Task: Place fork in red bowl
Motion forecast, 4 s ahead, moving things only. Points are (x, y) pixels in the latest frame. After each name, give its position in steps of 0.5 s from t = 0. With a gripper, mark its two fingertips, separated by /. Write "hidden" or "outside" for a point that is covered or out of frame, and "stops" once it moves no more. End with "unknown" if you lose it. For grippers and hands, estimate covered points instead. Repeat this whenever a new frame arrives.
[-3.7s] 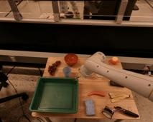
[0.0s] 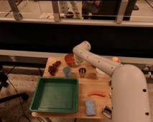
metal fork: (74, 65) (74, 64) (73, 63) (71, 61) (69, 59) (69, 59) (69, 60) (70, 61) (71, 61)
robot's right gripper: (76, 62)/(76, 62) (76, 62)/(75, 62) (76, 64)/(73, 59) (73, 60)/(73, 59) (70, 57)/(70, 56) (71, 58)/(69, 55) (73, 61)/(69, 54) (72, 60)/(71, 57) (73, 61)/(71, 57)

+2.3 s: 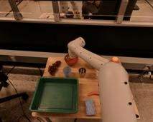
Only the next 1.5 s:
metal fork: (69, 58) (69, 61) (70, 60) (71, 61)
robot's right gripper: (70, 57)/(69, 55) (73, 61)/(69, 55) (72, 60)/(70, 56) (73, 61)/(70, 56)

